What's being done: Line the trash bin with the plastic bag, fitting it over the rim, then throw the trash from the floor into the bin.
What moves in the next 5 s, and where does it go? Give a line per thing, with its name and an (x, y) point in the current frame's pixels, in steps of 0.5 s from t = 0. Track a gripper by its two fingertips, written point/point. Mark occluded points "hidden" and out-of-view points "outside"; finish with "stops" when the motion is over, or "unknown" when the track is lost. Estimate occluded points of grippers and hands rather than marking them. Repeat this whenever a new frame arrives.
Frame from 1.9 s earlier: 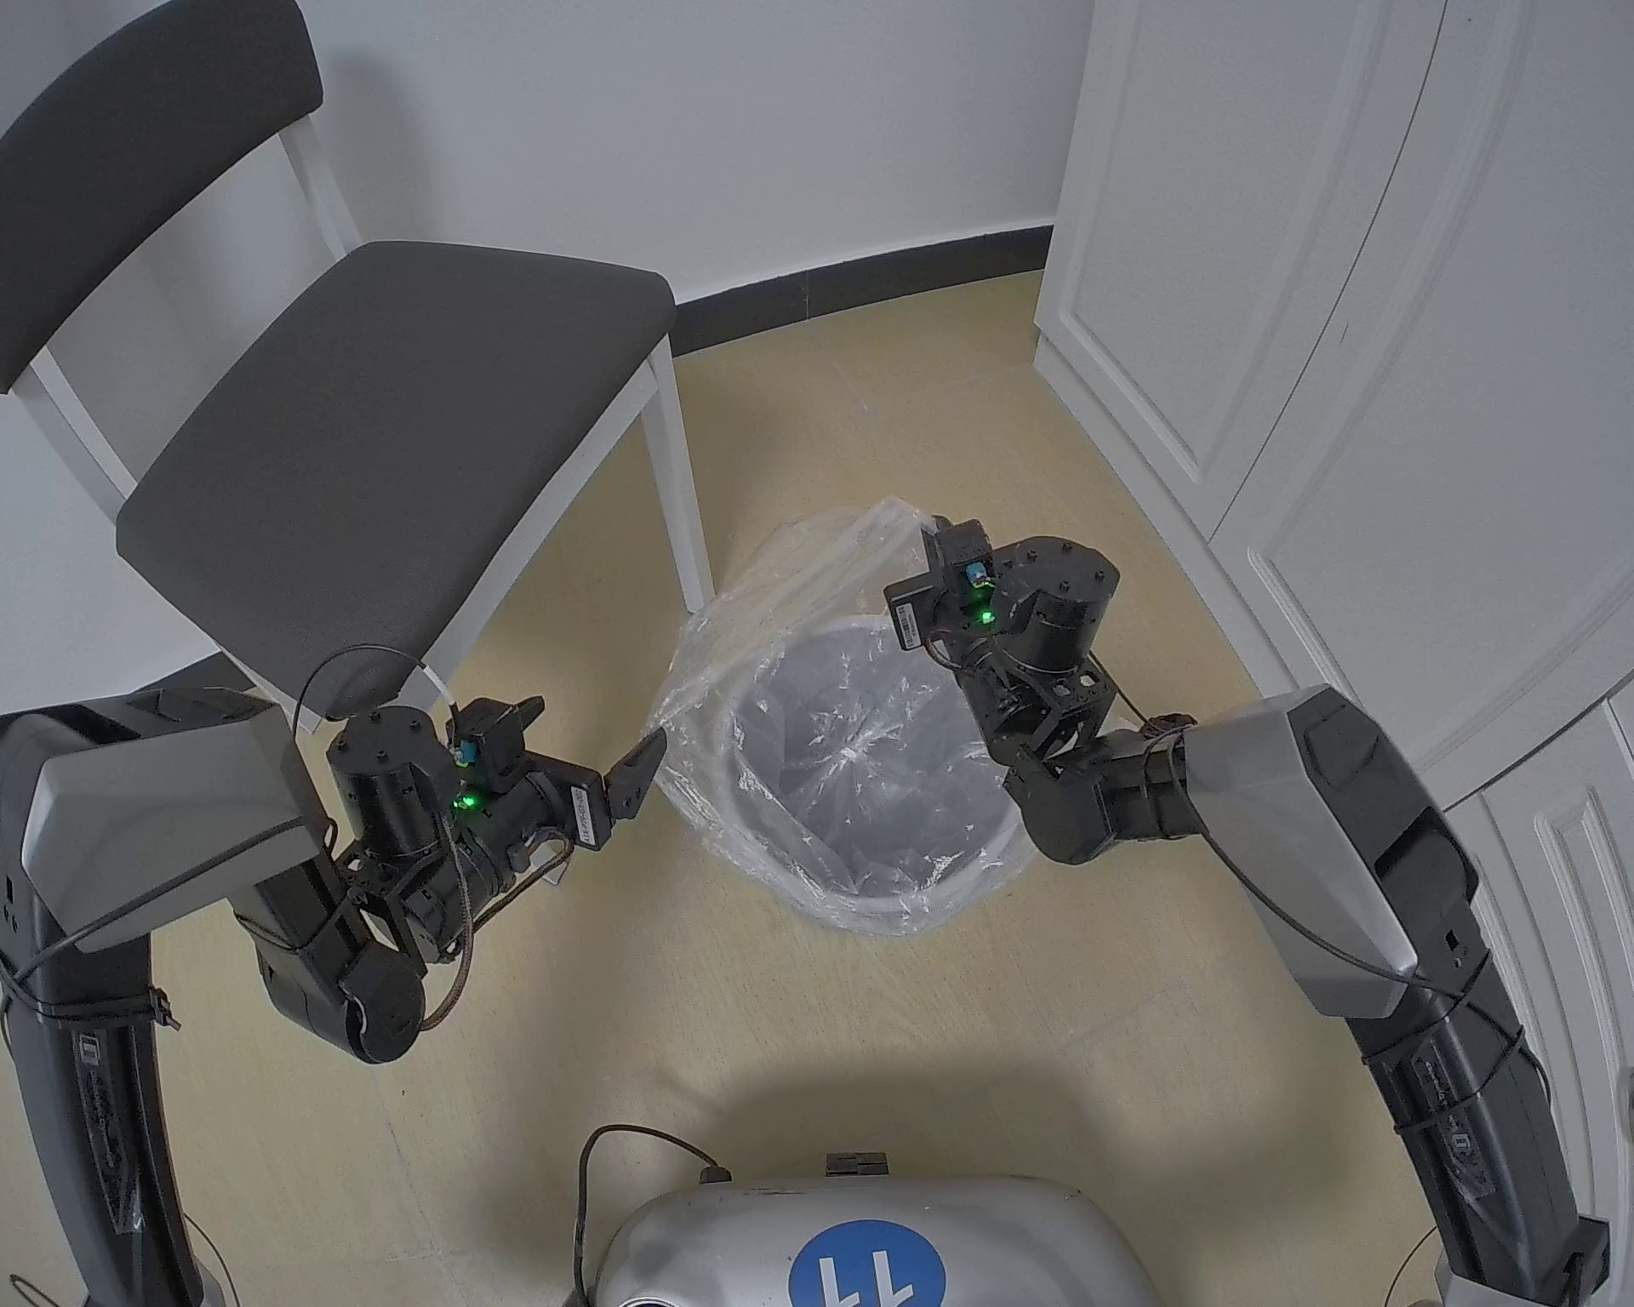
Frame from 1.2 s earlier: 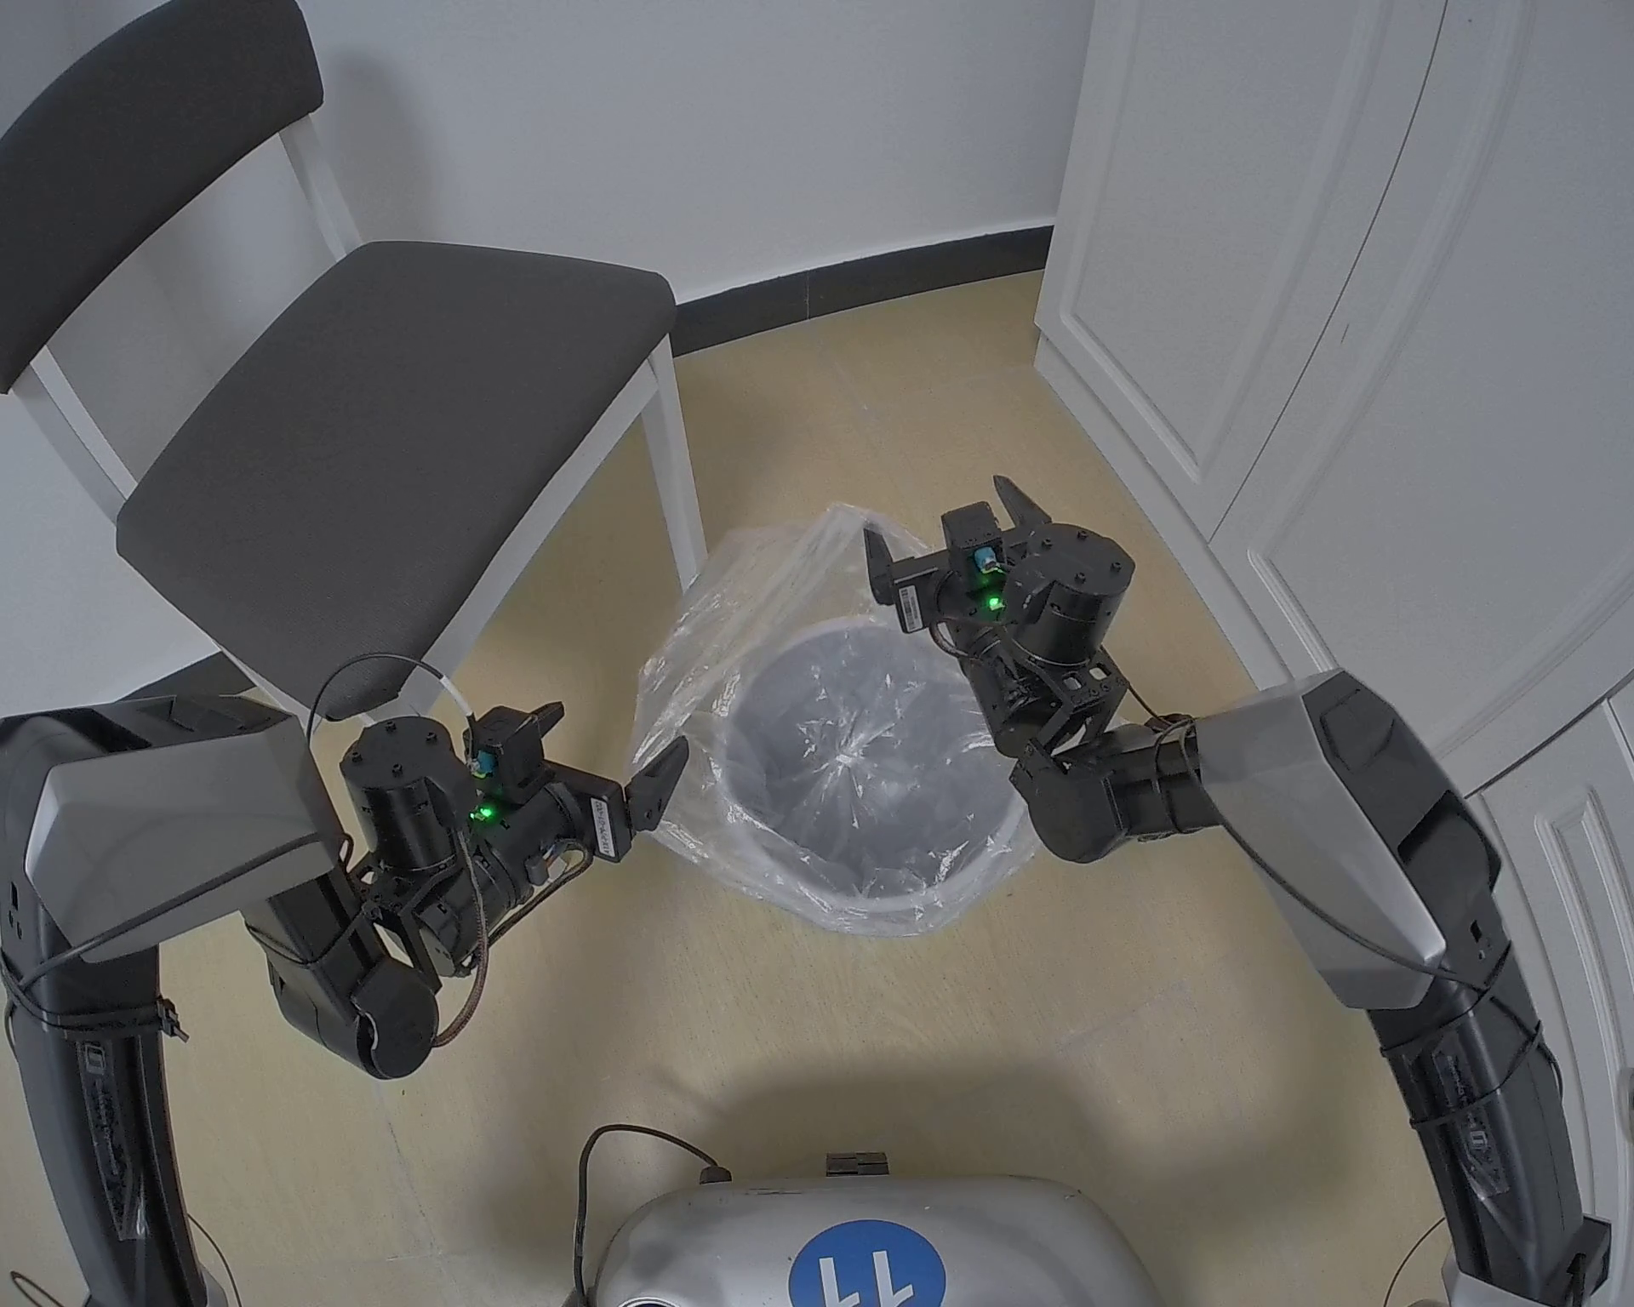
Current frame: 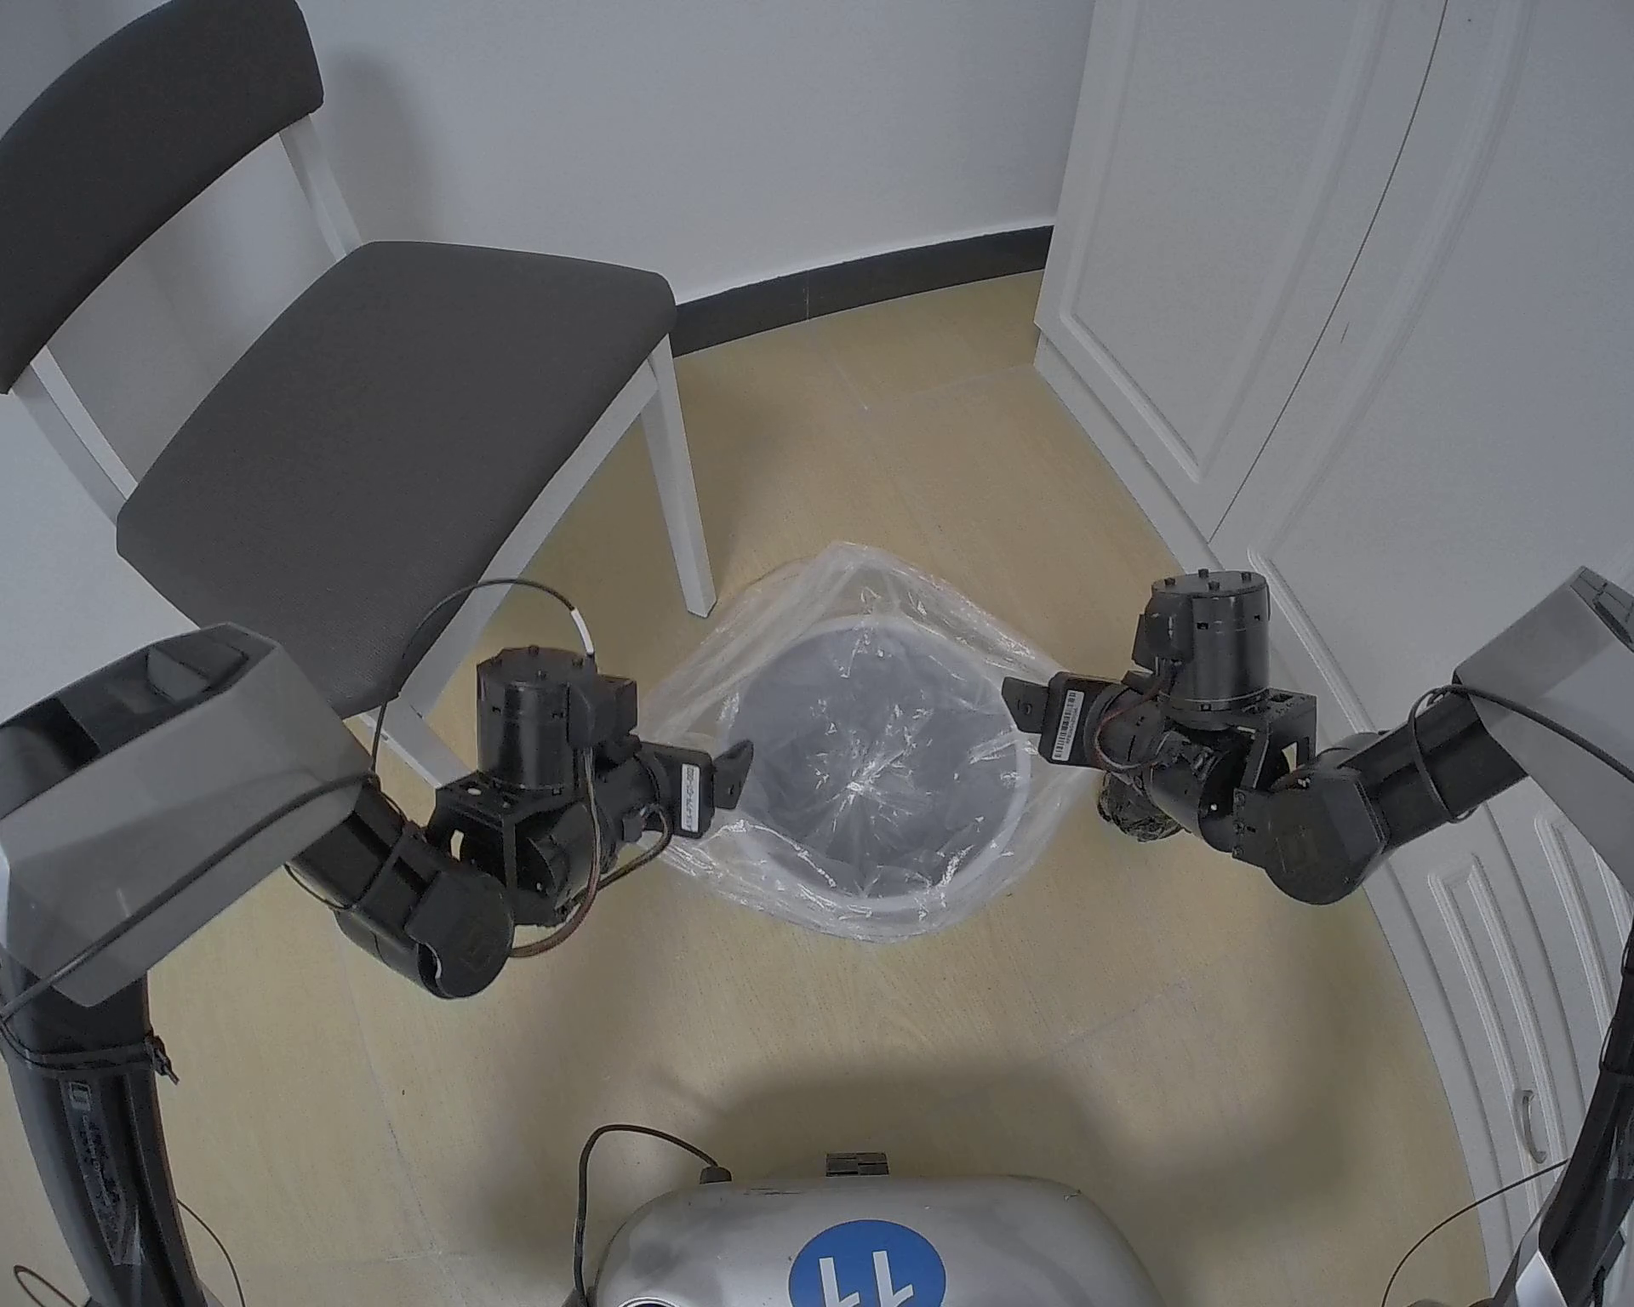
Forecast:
robot's left gripper: (617, 730)/(743, 751) (605, 683)/(733, 687) (607, 665)/(731, 658) (604, 648)/(724, 630) (592, 644)/(708, 622) (587, 657)/(699, 636) (591, 691)/(702, 673) (590, 687)/(702, 667) stops
robot's right gripper: (1013, 685)/(1132, 701) (1006, 659)/(1117, 689) (1010, 663)/(1116, 697) (1021, 653)/(1122, 691) (1025, 630)/(1117, 680) (1022, 649)/(1111, 699) (1034, 651)/(1121, 701) (1032, 627)/(1129, 679) (994, 694)/(1099, 739) (1002, 679)/(1100, 726) (1008, 684)/(1104, 730)

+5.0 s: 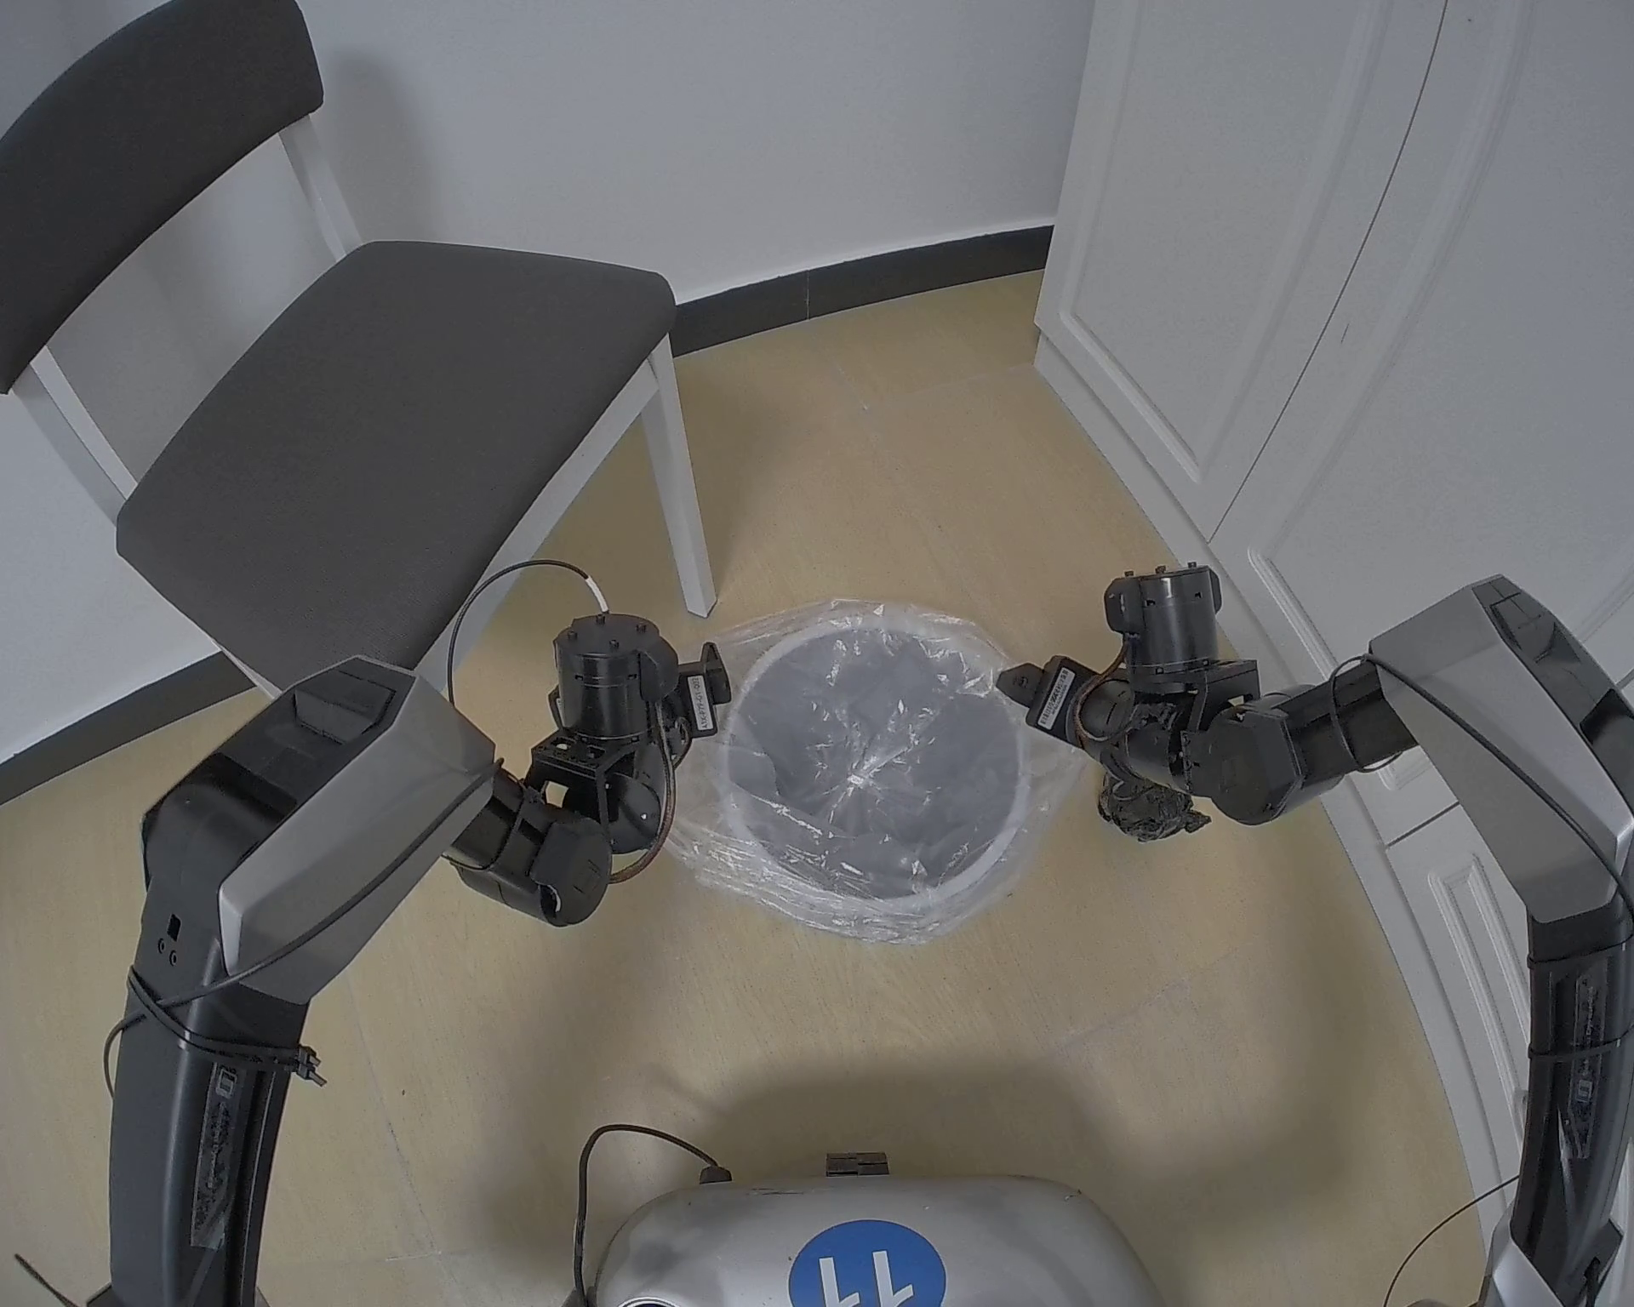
clear plastic bag: (873, 766) (873, 768) (878, 773) (878, 782) (874, 786) (868, 789) (869, 795) (871, 802) stops
robot's left gripper: (591, 675)/(706, 656) (591, 678)/(707, 660) (595, 695)/(709, 680) (588, 718)/(701, 709) (582, 717)/(698, 711) (570, 726)/(689, 733) (573, 765)/(691, 787) (590, 830)/(702, 864) (592, 871)/(698, 904) (560, 843)/(664, 867) (558, 848)/(660, 870)
robot's right gripper: (1008, 684)/(1104, 730) (1027, 676)/(1121, 723) (1029, 690)/(1121, 735) (1033, 697)/(1124, 741) (1041, 678)/(1138, 721) (1078, 750)/(1184, 757) (1084, 797)/(1185, 793) (1027, 858)/(1125, 849) (1015, 897)/(1112, 886) (1023, 902)/(1118, 892) (1031, 903)/(1126, 893)

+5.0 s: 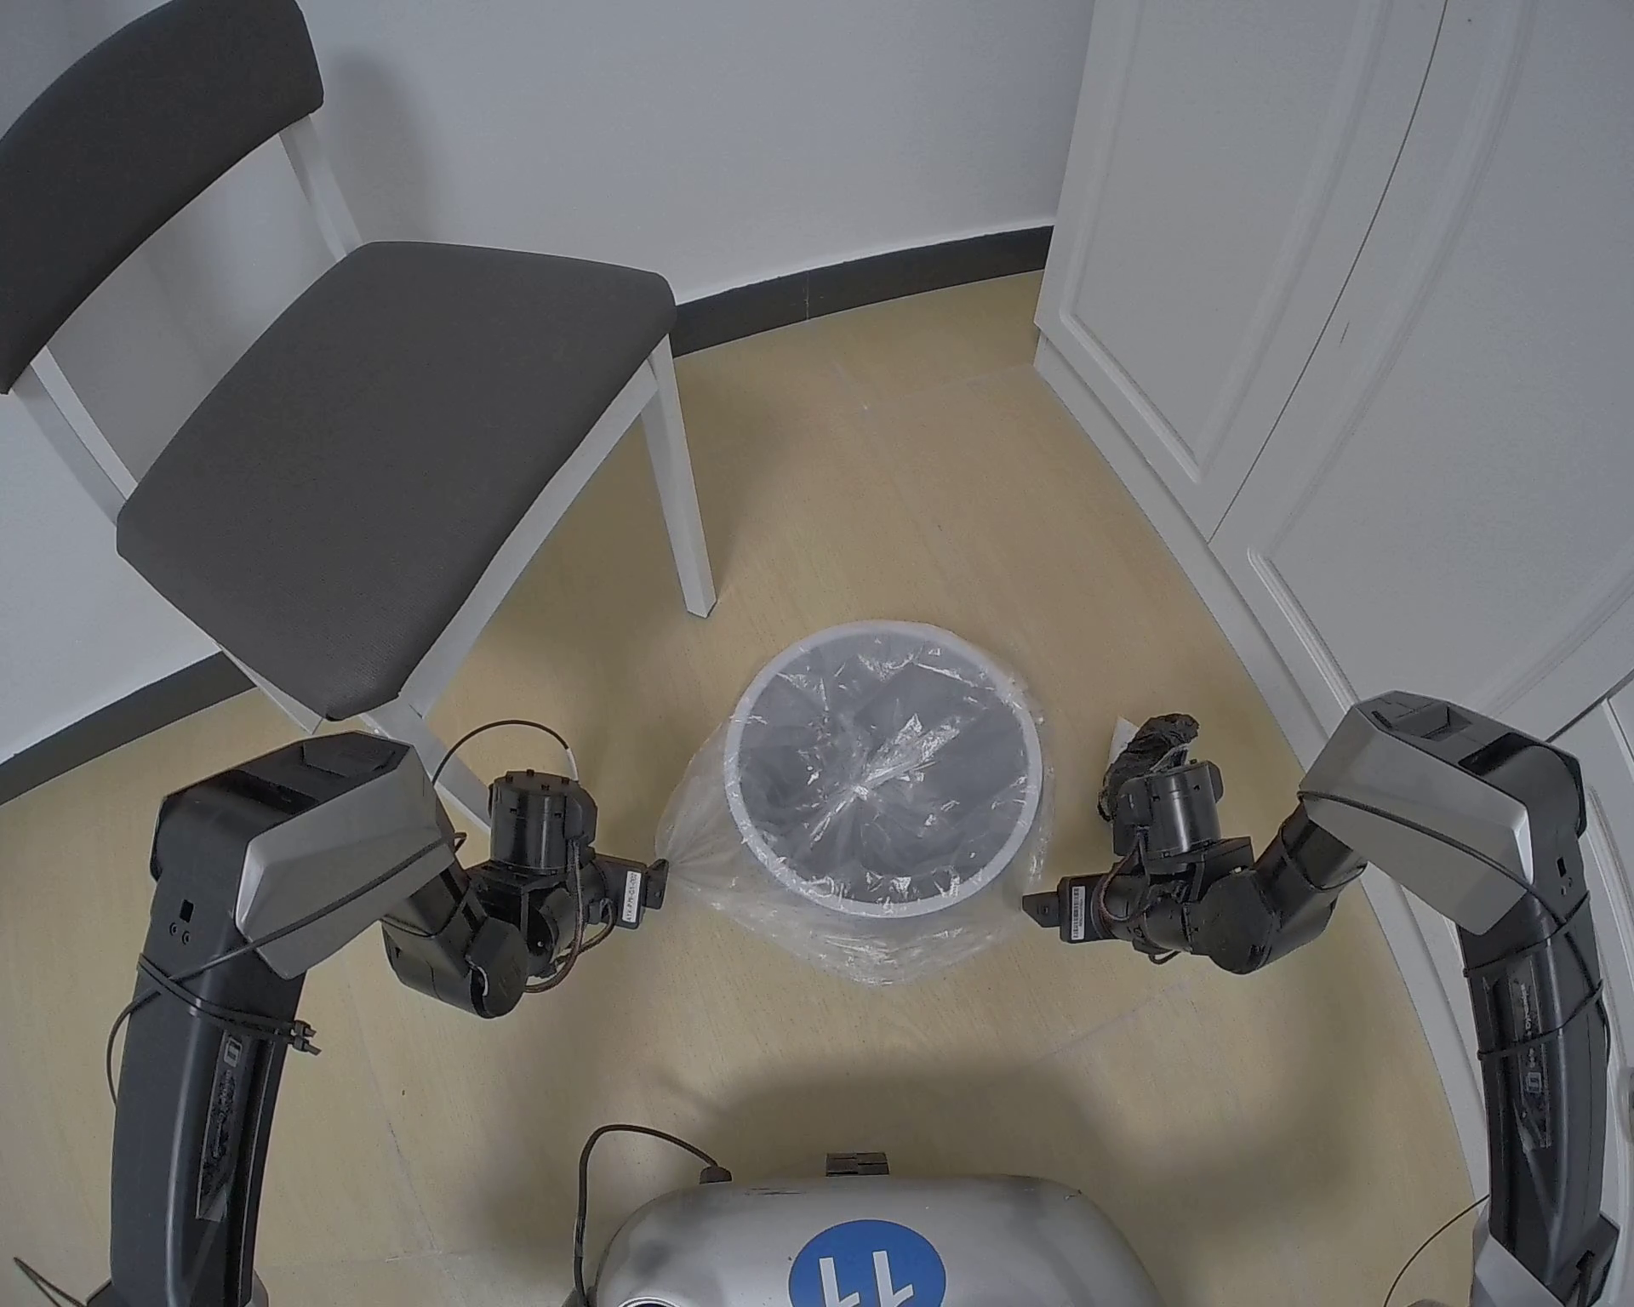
robot's left gripper: (558, 848)/(660, 870) (547, 809)/(654, 829) (556, 796)/(663, 812) (558, 799)/(665, 815) (552, 784)/(659, 799) (547, 778)/(655, 792) (548, 776)/(656, 791) (549, 774)/(657, 789) (546, 767)/(656, 782) (533, 798)/(647, 820) (590, 885)/(699, 933)
robot's right gripper: (1031, 903)/(1126, 893) (1066, 839)/(1162, 834) (1042, 772)/(1133, 790) (1039, 804)/(1127, 821) (1088, 761)/(1176, 788) (1060, 739)/(1145, 776) (1026, 777)/(1110, 813) (1029, 804)/(1110, 839) (1033, 810)/(1118, 839) (1095, 816)/(1185, 819) (1201, 696)/(1287, 707)

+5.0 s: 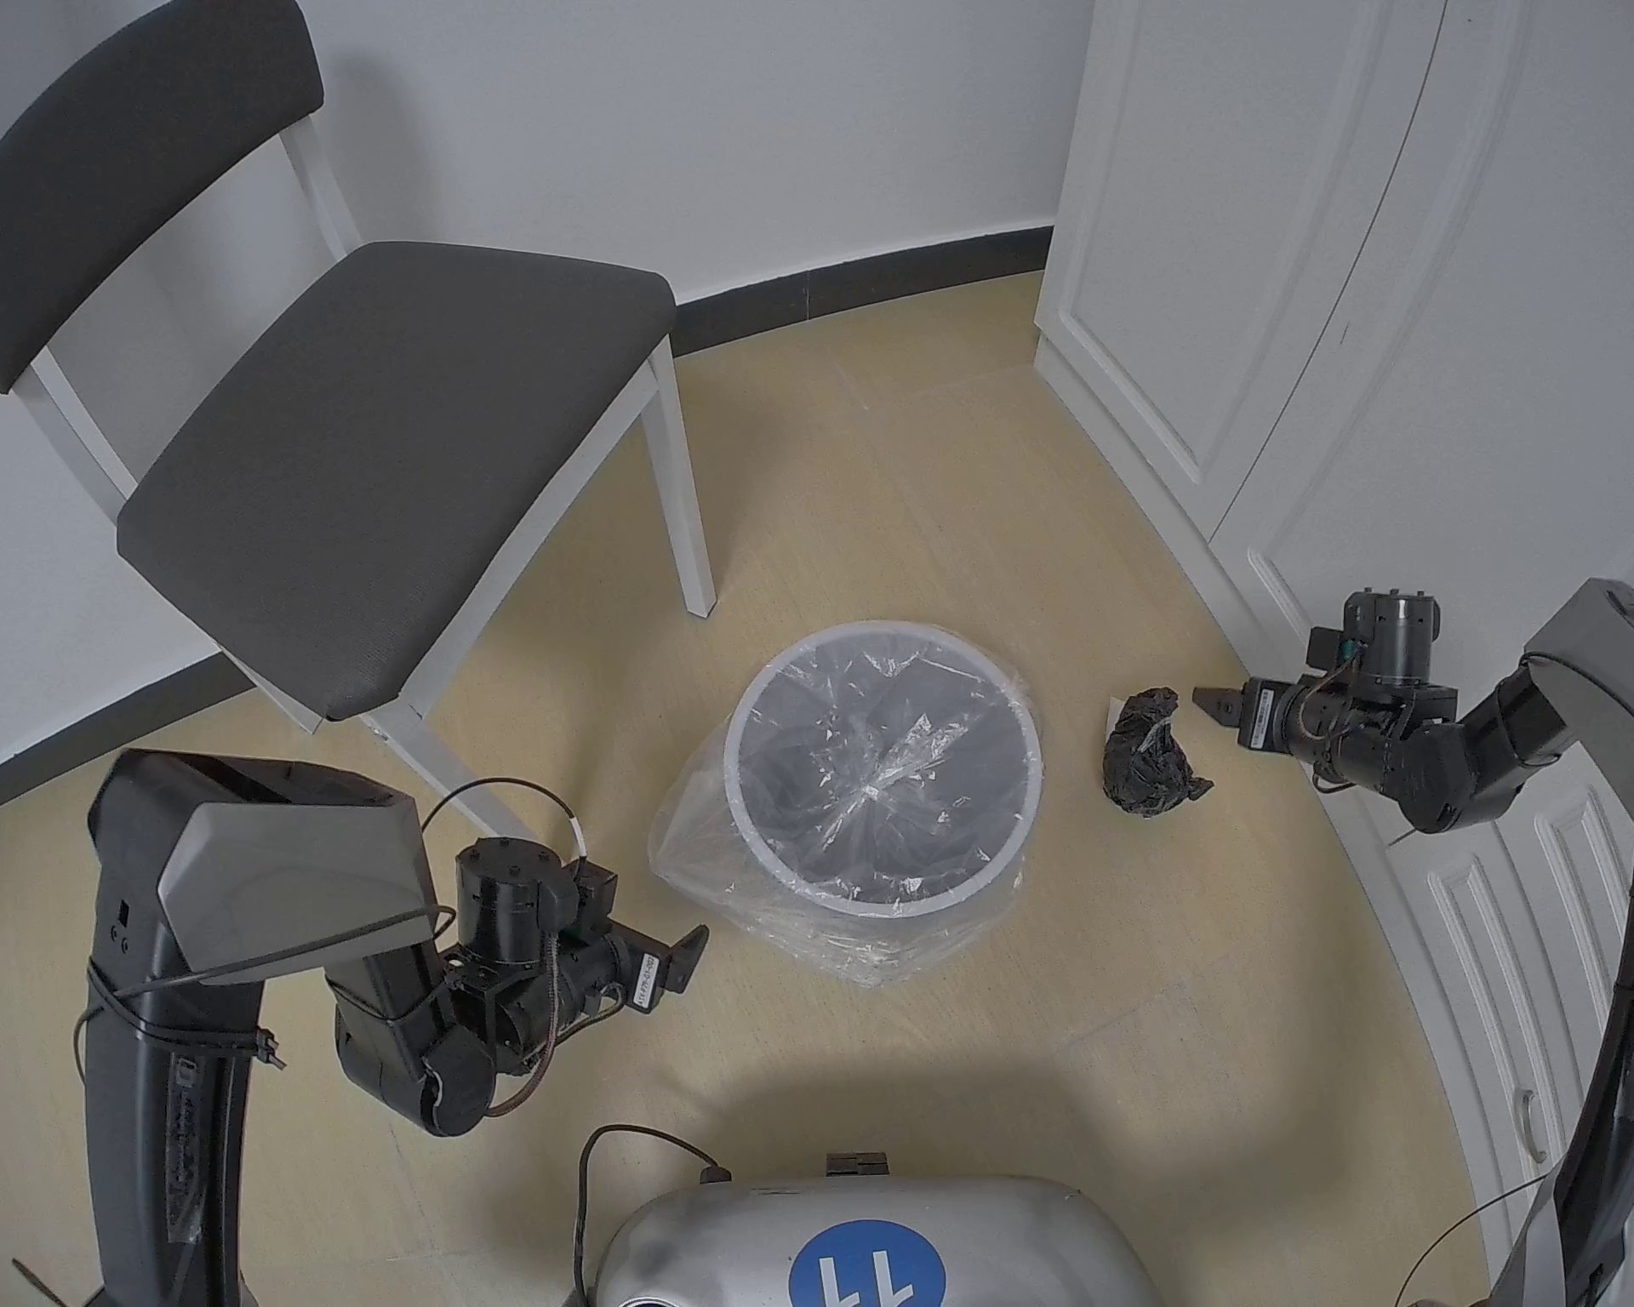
robot's left gripper: (590, 885)/(699, 933) (625, 853)/(727, 895) (611, 797)/(712, 824) (599, 845)/(703, 867) (579, 811)/(694, 835) (600, 781)/(709, 800) (631, 788)/(735, 807) (609, 796)/(713, 810) (539, 798)/(648, 805) (494, 757)/(610, 759) (496, 751)/(615, 752)
robot's right gripper: (1201, 696)/(1287, 707) (1244, 644)/(1329, 659) (1243, 641)/(1327, 656) (1237, 647)/(1322, 661) (1233, 647)/(1318, 660) (1227, 655)/(1313, 667) (1234, 647)/(1320, 659) (1214, 660)/(1302, 671) (1162, 712)/(1259, 722) (1117, 709)/(1210, 722) (1105, 662)/(1196, 673)

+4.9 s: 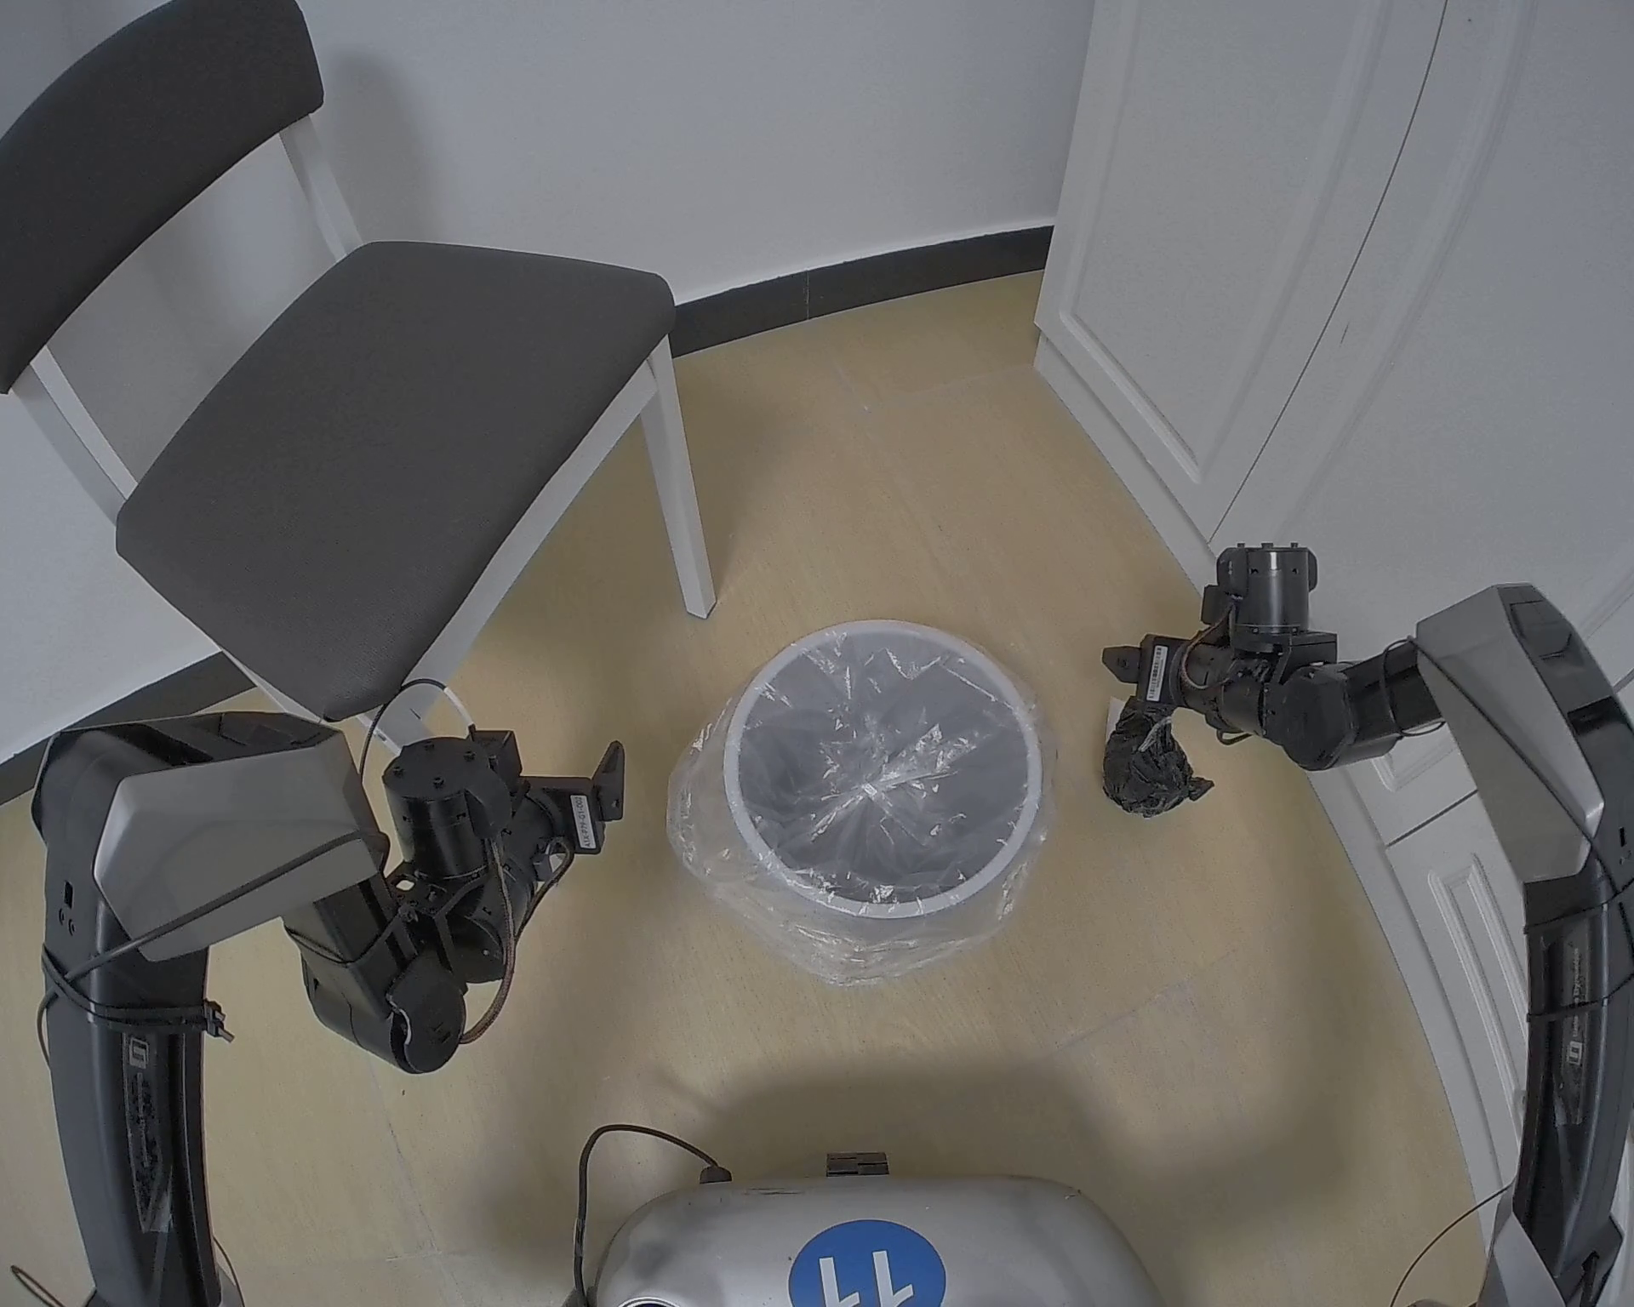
crumpled black and white trash: (1151, 753) (1151, 753) (1149, 758) (1166, 771) (1182, 740) (1074, 658) (992, 707) (910, 756) (890, 794) (895, 810) (891, 791)
robot's left gripper: (495, 752)/(614, 753) (502, 744)/(624, 744) (511, 741)/(634, 741) (502, 733)/(627, 735) (496, 718)/(630, 723) (482, 720)/(616, 719) (529, 738)/(671, 747) (515, 713)/(660, 720) (513, 712)/(657, 717) stops
robot's right gripper: (1112, 657)/(1203, 668) (1097, 704)/(1184, 715) (1096, 743)/(1168, 750) (1142, 762)/(1147, 762) (1190, 698)/(1196, 699) (1059, 588)/(1066, 592) (954, 628)/(961, 632) (891, 692)/(897, 696) (875, 742)/(882, 745) (888, 767)/(894, 770) (890, 731)/(896, 736)

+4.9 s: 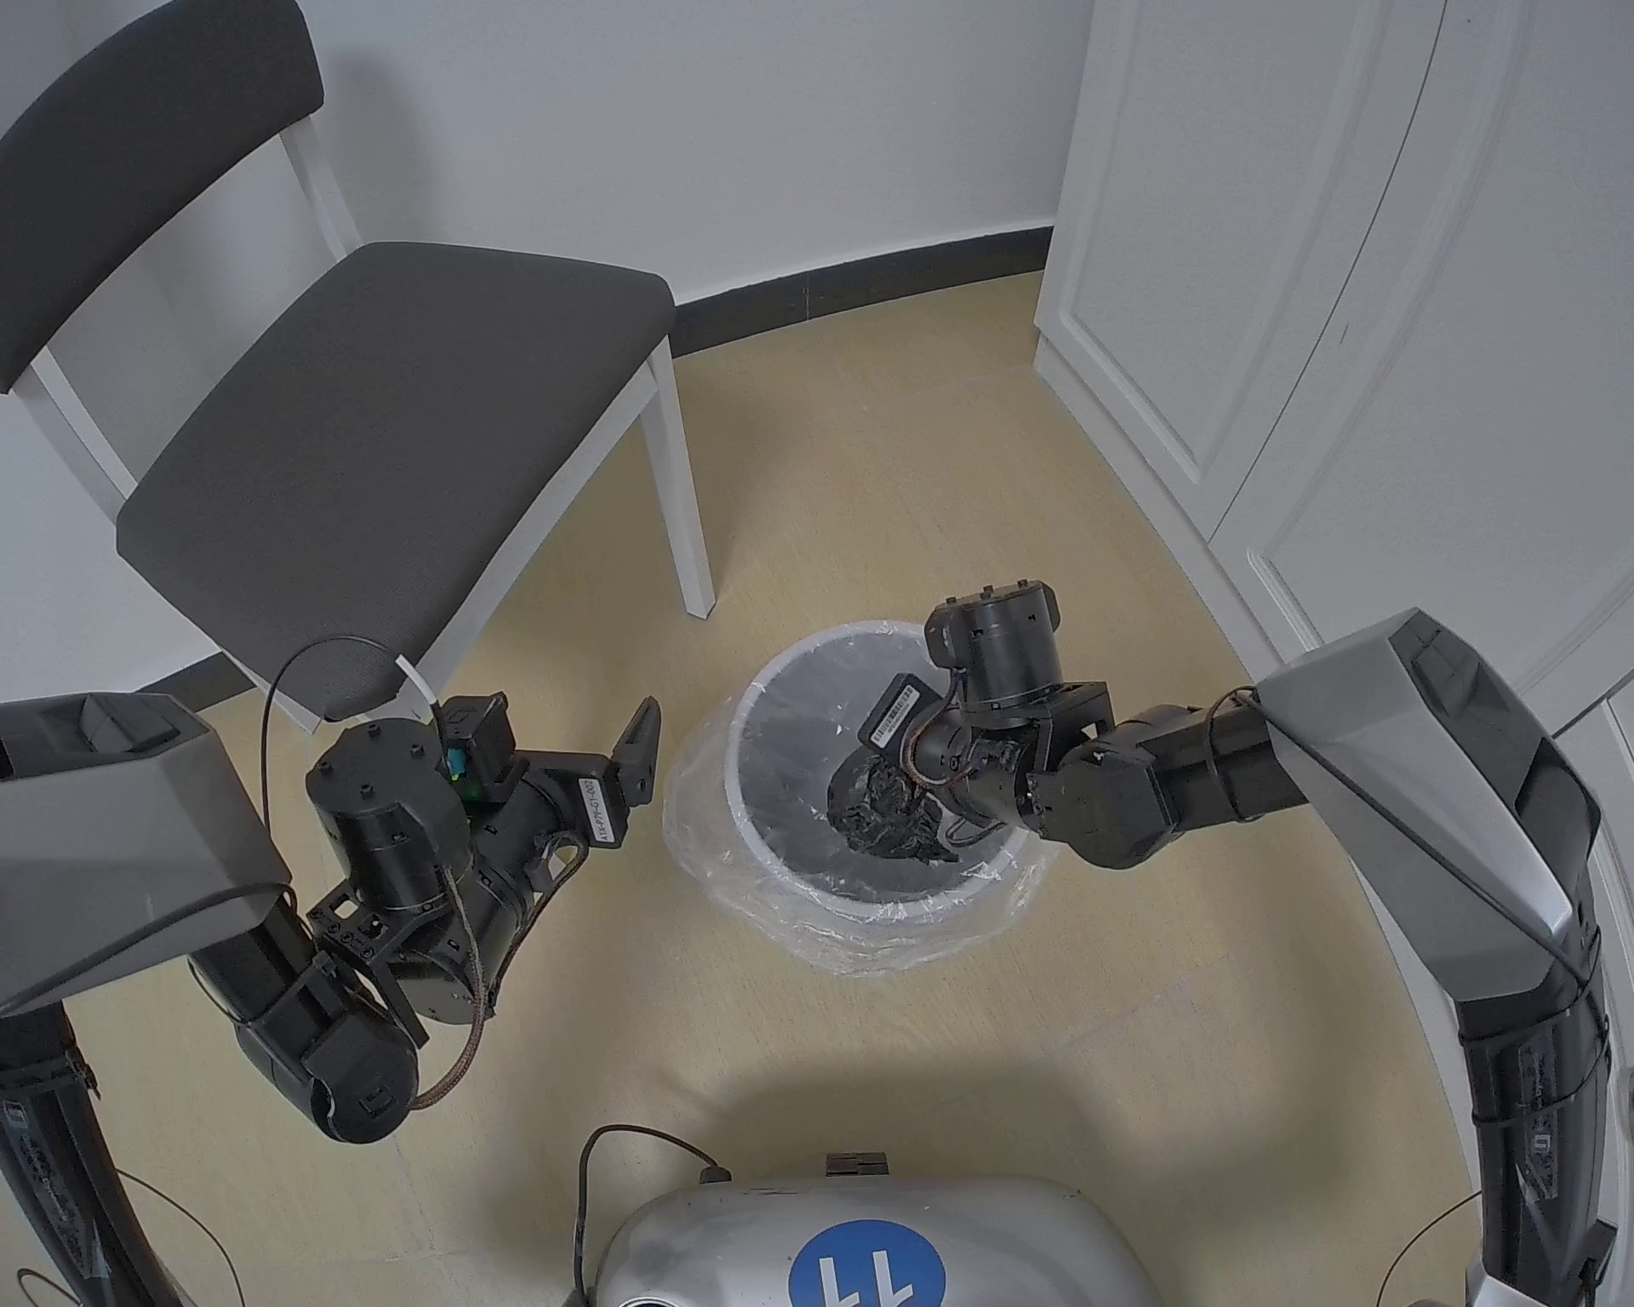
crumpled black and white trash: (891, 794) (890, 779) (889, 764) (879, 772) (879, 793) (891, 802) (877, 802) (858, 800) stops
robot's right gripper: (887, 737)/(893, 741) (904, 686)/(909, 691) (893, 711)/(898, 716) (883, 702)/(889, 707) (889, 728)/(895, 732) (895, 744)/(900, 748) (886, 722)/(928, 761) (872, 677)/(956, 755) (891, 664)/(997, 726) (950, 718)/(1077, 727) (1052, 668)/(1179, 637)

